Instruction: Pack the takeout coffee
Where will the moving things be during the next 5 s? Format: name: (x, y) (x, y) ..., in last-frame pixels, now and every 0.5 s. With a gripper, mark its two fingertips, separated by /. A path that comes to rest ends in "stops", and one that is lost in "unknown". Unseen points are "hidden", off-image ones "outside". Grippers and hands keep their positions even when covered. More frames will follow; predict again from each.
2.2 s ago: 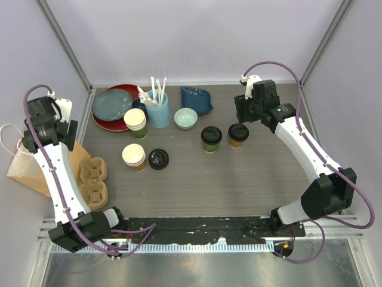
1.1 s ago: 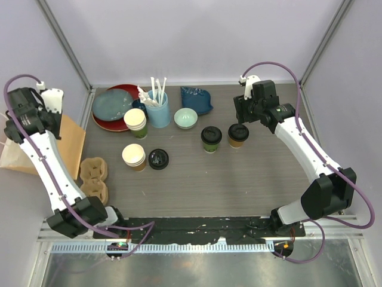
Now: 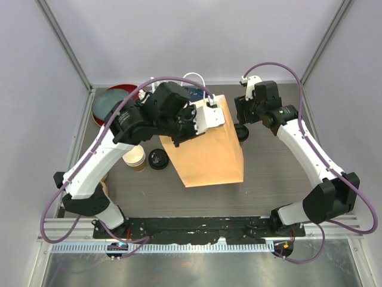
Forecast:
brown paper bag: (206, 142) (199, 153) (193, 163) (193, 162) (194, 166) stops
pulp cup carrier: (93, 182) (93, 182) (93, 182) (93, 182) (93, 182) (93, 182) (93, 182) (93, 182) (93, 182) (93, 180) (92, 169)
black cup lid: (158, 159) hidden hidden hidden hidden (158, 150) stops
robot's left gripper: (196, 134)/(196, 134) (184, 163)/(184, 163) (192, 167)/(192, 167) (195, 170)/(195, 170) (200, 151)/(202, 174) (121, 119)/(140, 135) (81, 167)/(96, 173) (91, 175)/(96, 184) (93, 177)/(97, 185) (95, 182)/(95, 182) (89, 165)/(89, 165)
robot's right gripper: (238, 117)/(251, 113) (239, 118)/(252, 113) (239, 119)/(253, 114) (239, 119)/(253, 115) (239, 119)/(253, 115) (239, 121)/(252, 116) (235, 124)/(248, 119) (235, 126)/(248, 121) stops

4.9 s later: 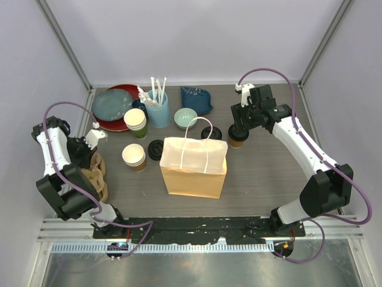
pulp cup carrier: (91, 173) (97, 150) (107, 132) (120, 118) (133, 103) (128, 98) stops
robot's left gripper: (89, 167)/(89, 167) (87, 140)/(87, 140) (108, 117)/(108, 117) (125, 104)/(125, 104) (123, 101)/(123, 101) (120, 97)/(120, 97) stops
robot's right gripper: (235, 127)/(248, 122) (234, 124)/(247, 119) (221, 99)/(234, 93) (210, 106)/(223, 98) (156, 117)/(168, 104) (126, 121)/(135, 109) (124, 119)/(136, 101) (133, 119)/(146, 103) (141, 120)/(155, 103) (121, 105)/(130, 91) (119, 105)/(128, 93)

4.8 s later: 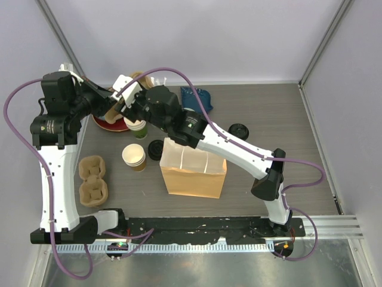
pulp cup carrier: (128, 97) (128, 97) (132, 99) (150, 91) (209, 62) (232, 80) (224, 92) (208, 104) (200, 111) (193, 123) (190, 134)
robot's left gripper: (120, 95)/(120, 95) (121, 95)/(121, 95) (124, 96)/(124, 96) (125, 93)/(137, 83) (160, 107)/(170, 122) (175, 124)/(178, 144) (175, 148)/(175, 150) (171, 149)/(171, 149) stops
robot's right gripper: (120, 105)/(128, 92) (123, 100)/(126, 96) (127, 100)/(129, 98) (149, 96)/(151, 94) (211, 64)/(214, 63) (236, 83)/(239, 82) (230, 90)/(233, 89) (217, 101)/(219, 99) (218, 107)/(220, 105) (197, 124)/(198, 123) (198, 142)/(199, 141)

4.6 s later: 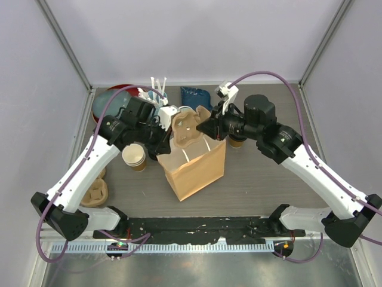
brown paper bag: (192, 162) (190, 160) (189, 158) (188, 155) (190, 148) (195, 154) (195, 161) (194, 160) (192, 159) (192, 161) (191, 164)
pulp cup carrier: (191, 127) (189, 137) (187, 146) (187, 154) (186, 158) (191, 164) (192, 171) (192, 172) stops
robot's right gripper: (197, 128)/(199, 126) (199, 143)/(201, 142) (193, 144)/(194, 143) (197, 153)/(199, 152) (188, 154)/(189, 153) (193, 160)/(194, 159) (196, 168)/(198, 168) (196, 172)/(197, 171) (196, 178)/(197, 178) (193, 182)/(202, 175) (187, 175)/(201, 164)

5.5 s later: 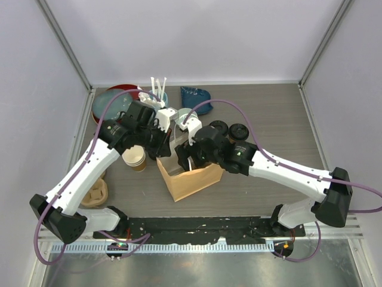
brown paper bag: (191, 166) (192, 168) (192, 171) (191, 171) stops
brown coffee cup with black lid: (238, 136) (238, 136) (238, 136) (238, 136) (238, 136) (238, 136) (238, 136) (238, 136) (238, 136) (237, 137) (240, 119)
robot's left gripper: (171, 154)/(171, 154) (170, 158)/(171, 158) (171, 160)/(171, 160) (170, 160)/(170, 160) stops
robot's right gripper: (179, 163)/(194, 150) (175, 149)/(191, 134) (203, 105)/(226, 94) (240, 100)/(264, 100) (252, 117)/(264, 118) (246, 124)/(254, 125) (245, 126)/(250, 126) (246, 125)/(251, 125) (244, 127)/(249, 127) (246, 132)/(247, 132) (252, 118)/(253, 118)

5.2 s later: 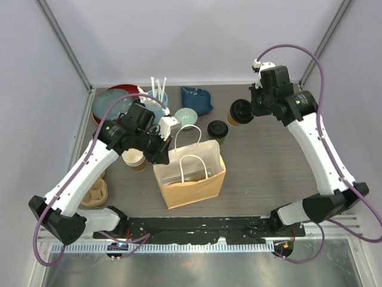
brown coffee cup with black lid: (241, 113) (222, 127) (209, 150) (201, 158) (203, 173) (200, 178) stops
robot's right gripper: (252, 109)/(252, 109) (237, 119)/(238, 119) (220, 139)/(220, 139) (207, 147)/(208, 147) (208, 164)/(208, 163) (204, 168)/(204, 167) (203, 170)/(203, 170) (201, 168)/(201, 168) (199, 165)/(199, 165) (200, 165)/(200, 165) (207, 166)/(207, 166)

